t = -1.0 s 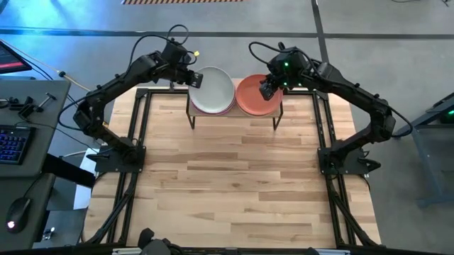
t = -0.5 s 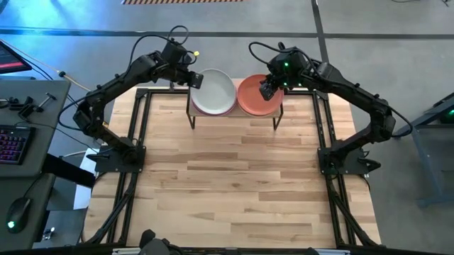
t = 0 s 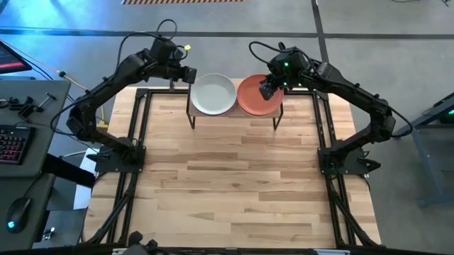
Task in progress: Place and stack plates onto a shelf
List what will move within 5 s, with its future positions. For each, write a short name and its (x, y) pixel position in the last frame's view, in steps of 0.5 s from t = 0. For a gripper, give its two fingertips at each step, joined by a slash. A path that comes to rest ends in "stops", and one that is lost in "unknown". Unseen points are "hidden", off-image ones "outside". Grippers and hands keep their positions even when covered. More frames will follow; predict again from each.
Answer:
robot's left gripper: (190, 75)/(194, 76) (174, 76)/(178, 79) (172, 91)/(174, 94) (180, 107)/(181, 110) (183, 120)/(185, 123) (185, 128)/(186, 132) (185, 128)/(186, 132) (185, 130)/(186, 134) (185, 130)/(186, 134) (184, 133)/(185, 137) (179, 136)/(178, 142)
robot's right gripper: (261, 82)/(265, 78) (260, 85)/(264, 81) (275, 104)/(277, 98) (277, 126)/(278, 121) (276, 135)/(276, 131) (275, 143)/(275, 138) (276, 147)/(277, 143) (278, 155)/(280, 151) (279, 156)/(281, 152) (279, 155)/(280, 151) (284, 148)/(283, 144)

